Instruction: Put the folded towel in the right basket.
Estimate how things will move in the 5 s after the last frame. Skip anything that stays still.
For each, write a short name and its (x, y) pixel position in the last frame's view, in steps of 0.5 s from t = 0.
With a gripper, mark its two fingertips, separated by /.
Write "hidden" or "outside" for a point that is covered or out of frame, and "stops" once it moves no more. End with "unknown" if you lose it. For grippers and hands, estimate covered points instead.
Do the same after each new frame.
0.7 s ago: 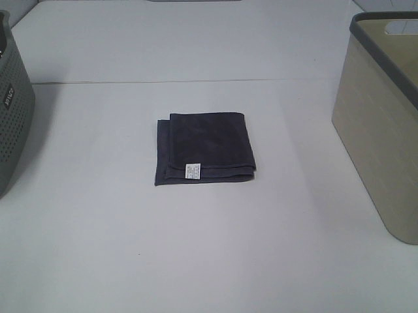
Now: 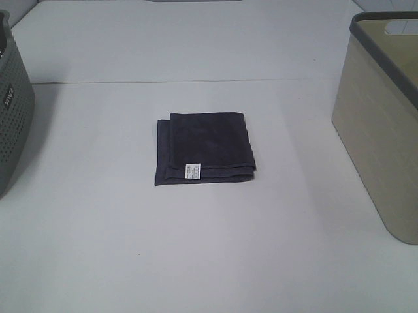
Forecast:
black robot gripper: outside outside outside outside outside outside outside outside (246, 115)/(292, 125) (223, 128)/(260, 138) (216, 131)/(252, 141)

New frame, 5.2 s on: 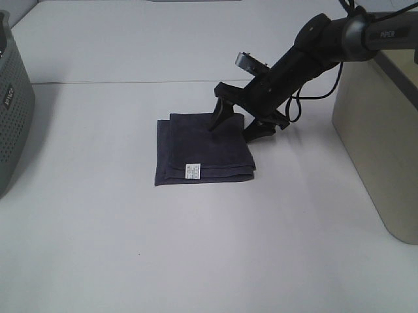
dark folded towel: (204, 149) (168, 152) (219, 98) hidden (411, 57) hidden hidden hidden hidden hidden hidden
black robot gripper: (210, 129)/(244, 139) (186, 146)/(196, 144) (212, 80)/(217, 78) outside outside outside outside outside outside outside outside

